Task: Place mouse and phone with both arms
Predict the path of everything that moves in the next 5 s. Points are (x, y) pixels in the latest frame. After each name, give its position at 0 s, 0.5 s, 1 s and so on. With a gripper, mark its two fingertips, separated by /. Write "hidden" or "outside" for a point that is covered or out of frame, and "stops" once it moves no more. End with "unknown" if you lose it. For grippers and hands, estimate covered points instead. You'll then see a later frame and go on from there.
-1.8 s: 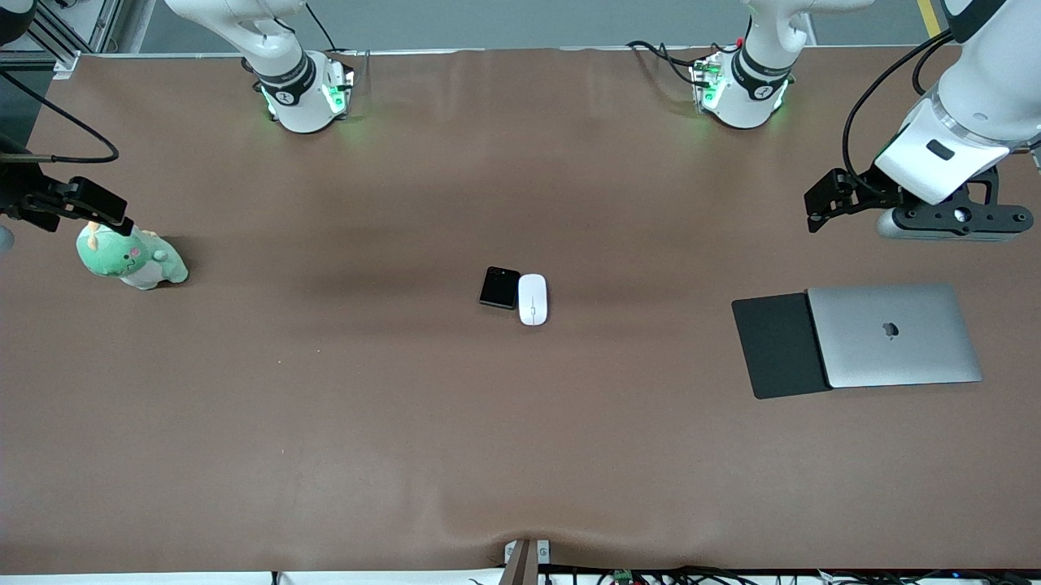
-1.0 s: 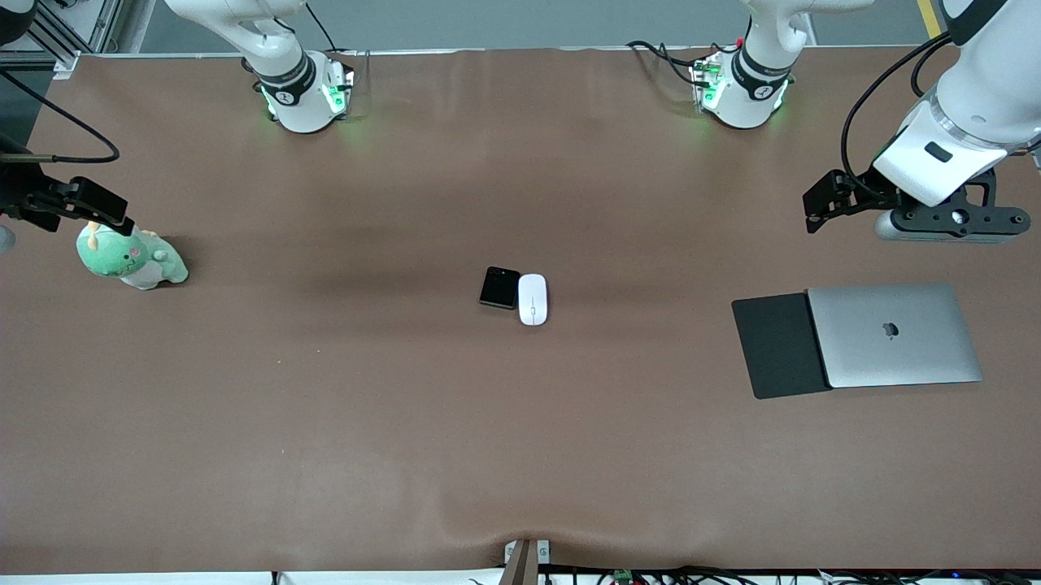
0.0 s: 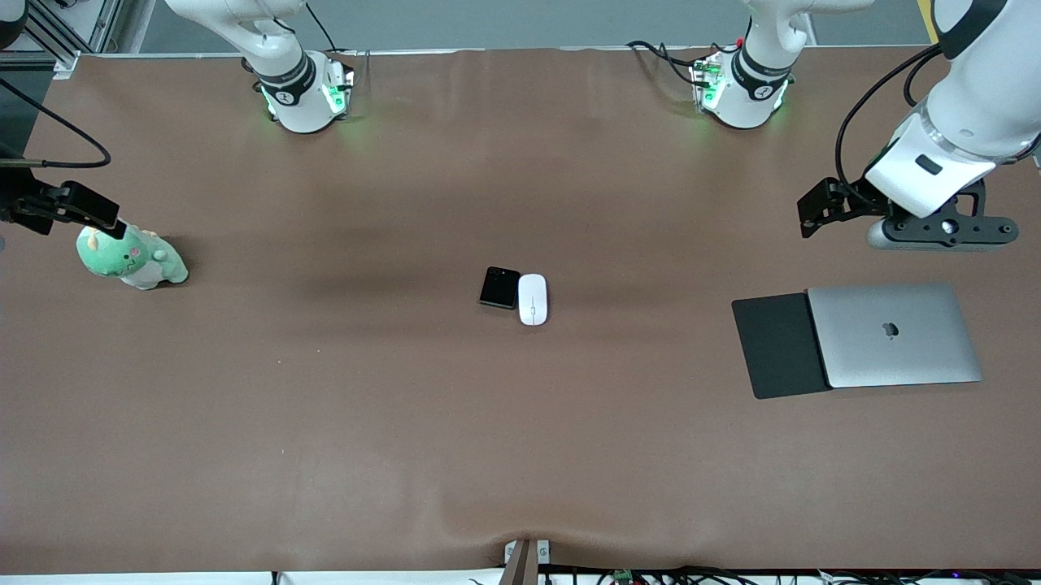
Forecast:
robot's left gripper: (806, 233)/(873, 234) (792, 239)/(857, 242) (695, 268)/(754, 268) (612, 282)/(665, 280) (557, 297)/(605, 294) (529, 301)/(573, 297) (520, 306)/(562, 302) (515, 309)/(556, 304) stops

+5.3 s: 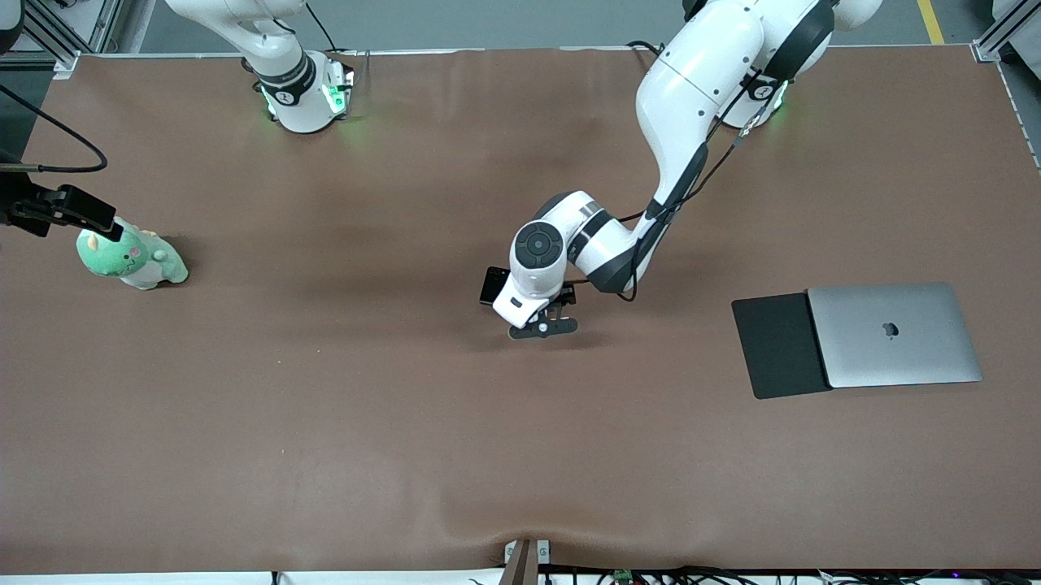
white computer mouse: hidden hidden hidden hidden hidden hidden (736, 322) (788, 327) (782, 331) stops
robot's left gripper: (515, 311)/(556, 305) (515, 309)/(556, 304) (519, 304)/(557, 299) (528, 302)/(553, 299) (558, 309)/(585, 303) (644, 322)/(673, 317) (732, 328)/(761, 325) (776, 330)/(805, 331) (764, 335)/(791, 338) stops
robot's right gripper: (51, 230)/(118, 235) (51, 231)/(118, 235) (51, 231)/(118, 235) (51, 231)/(118, 235) (86, 233)/(153, 232) (274, 264)/(333, 249) (423, 316)/(471, 310) (470, 312)/(513, 309) (470, 299)/(512, 299) (479, 290)/(520, 288) (484, 283)/(524, 281)

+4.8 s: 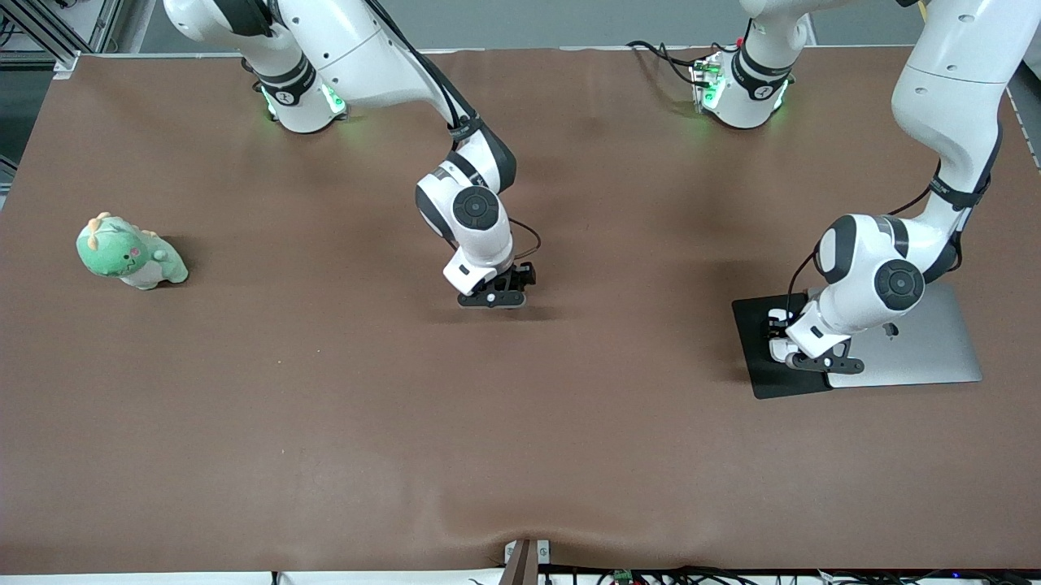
small black phone: (499, 288) (499, 288) (499, 289) (475, 300) (386, 330) (305, 353) (238, 343) (186, 328) (199, 306) (206, 289) (211, 282)
robot's left gripper: (768, 338)/(795, 340) (769, 338)/(796, 340) (767, 341)/(810, 345) (775, 332)/(825, 336) (750, 291)/(806, 292) (773, 255)/(840, 256) (788, 234)/(856, 235) (813, 222)/(880, 222) (811, 222)/(879, 222) (812, 226)/(881, 226) (815, 232)/(883, 232)
robot's right gripper: (481, 288)/(521, 286) (485, 283)/(524, 281) (488, 285)/(522, 285) (469, 293)/(505, 296) (353, 323)/(395, 328) (286, 342)/(327, 347) (215, 337)/(256, 340) (170, 323)/(209, 322) (187, 303)/(224, 302) (182, 283)/(218, 281) (193, 279)/(228, 275)

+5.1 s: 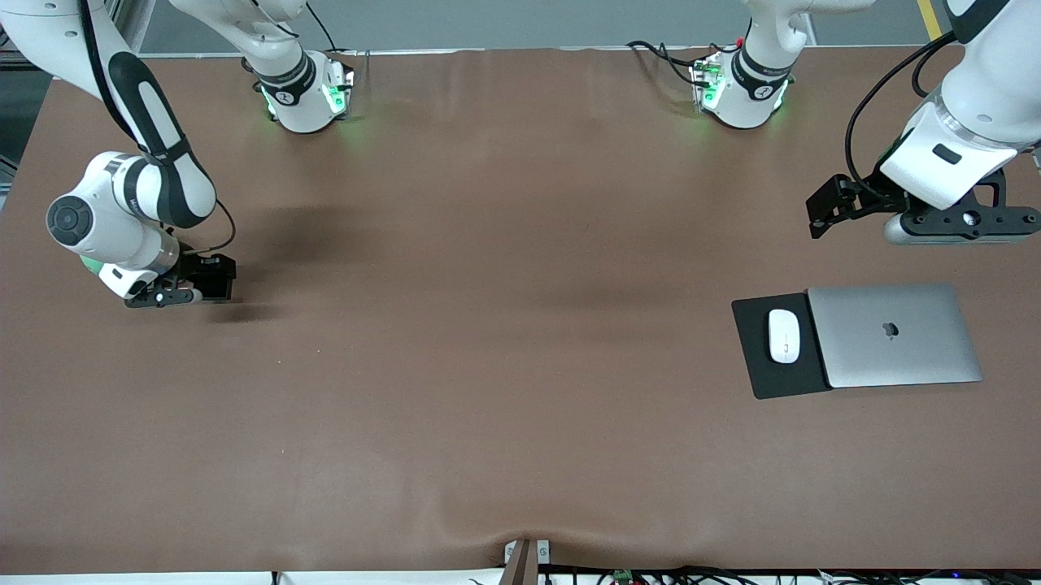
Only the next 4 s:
robot's right gripper: (196, 278)/(230, 274) (196, 275)/(229, 272) (202, 272)/(235, 269) (202, 272)/(240, 268) (200, 277)/(240, 274) (151, 297)/(203, 294) (105, 268)/(166, 270) (59, 223)/(126, 229) (65, 215)/(132, 221)

